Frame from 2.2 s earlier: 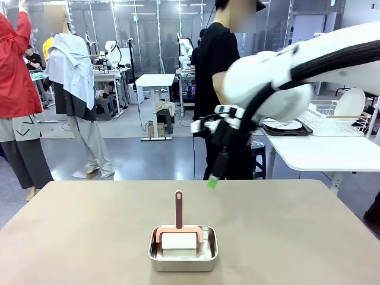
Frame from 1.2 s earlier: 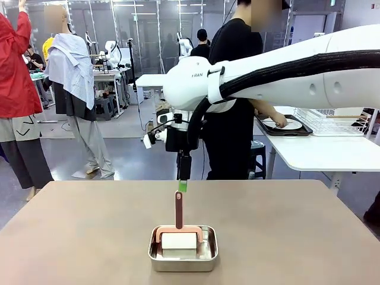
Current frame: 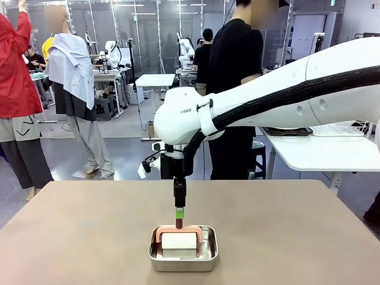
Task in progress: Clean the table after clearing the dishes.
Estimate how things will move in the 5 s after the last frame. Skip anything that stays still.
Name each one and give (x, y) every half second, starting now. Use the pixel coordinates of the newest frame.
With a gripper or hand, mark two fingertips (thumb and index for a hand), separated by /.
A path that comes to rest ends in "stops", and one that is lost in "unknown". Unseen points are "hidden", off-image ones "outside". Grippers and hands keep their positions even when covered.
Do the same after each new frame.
pink lint roller: (179, 229) (179, 229) (179, 229) (180, 219) (241, 196) (259, 197) (259, 205) (251, 208) (243, 211) (241, 218) (284, 219)
metal utensil: hidden hidden hidden hidden hidden (306, 92) hidden (303, 102) stops
metal utensil: hidden hidden hidden hidden hidden hidden hidden hidden (272, 116) (275, 103) (273, 93)
human hand on the left: outside outside outside outside (280, 80)/(282, 84) (304, 80)/(303, 86) (311, 85)/(309, 91) (296, 97)/(294, 103) (279, 115)/(275, 119) (281, 103)/(277, 109) (271, 93)/(269, 99)
human hand on the right: outside outside outside outside outside (265, 87)/(263, 91) (268, 85)/(268, 90) outside outside (268, 88)/(270, 93) (271, 90)/(274, 94)
robot's right gripper: (180, 205)/(179, 217) (180, 210)/(180, 216) (180, 213)/(180, 214) (183, 203)/(182, 206) (250, 169)/(245, 169) (276, 193)/(269, 190) (276, 198)/(269, 194) (266, 203)/(261, 199) (253, 201)/(248, 198) (256, 212)/(251, 208) (296, 210)/(291, 207)

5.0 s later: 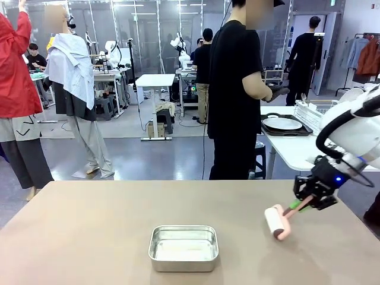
pink lint roller: (284, 219) (317, 221) (339, 221) (346, 212) (352, 203) (348, 196) (343, 188) (261, 162) (194, 183) (178, 195) (179, 213)
metal utensil: (273, 93) (272, 89) (271, 90) (289, 94) (307, 97) (307, 100) (308, 103) hidden hidden hidden hidden
human hand on the left: (271, 93)/(269, 99) (274, 87)/(272, 94) (269, 90)/(267, 97) (290, 87)/(288, 94) (312, 85)/(309, 91) (305, 102)/(301, 108) (299, 118)/(294, 124) outside outside outside outside
robot's right gripper: (296, 210)/(291, 207) (334, 210)/(327, 207) (351, 209)/(343, 207) (368, 186)/(359, 184) (365, 190)/(357, 188) (365, 188)/(357, 186) (363, 185)/(355, 184) (262, 140)/(257, 143) (189, 169)/(187, 175) (184, 180)/(182, 186) (182, 194)/(180, 200)

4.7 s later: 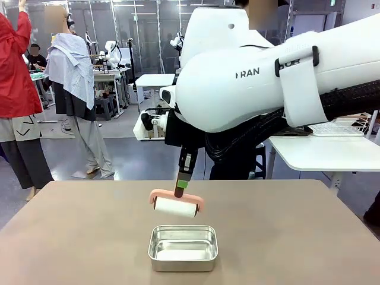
pink lint roller: (178, 195) (180, 225) (182, 238) (187, 235) (187, 231) stops
robot's right gripper: (183, 179)/(182, 185) (183, 208)/(181, 214) (185, 222)/(184, 227) (189, 218)/(188, 223) (188, 213)/(187, 218) (187, 202)/(183, 218) (188, 186)/(183, 206) (189, 184)/(184, 204) stops

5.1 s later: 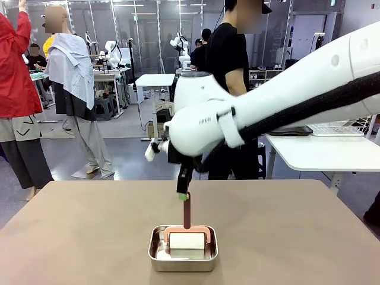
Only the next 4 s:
human hand on the left: outside (246, 135)/(243, 141) (212, 144)/(208, 149) (178, 152)/(174, 156) (150, 159)/(148, 163) (155, 168)/(152, 173) (157, 175)/(154, 180) (150, 176)/(147, 181) (147, 177)/(144, 182)
human hand on the right: outside outside outside (229, 144)/(231, 148) (217, 156)/(219, 162) (219, 169)/(222, 174) (222, 178)/(225, 183) (218, 178)/(222, 183) (209, 179)/(213, 183)
robot's right gripper: (190, 177)/(183, 196) (248, 135)/(232, 134) (374, 166)/(360, 144) outside outside stops

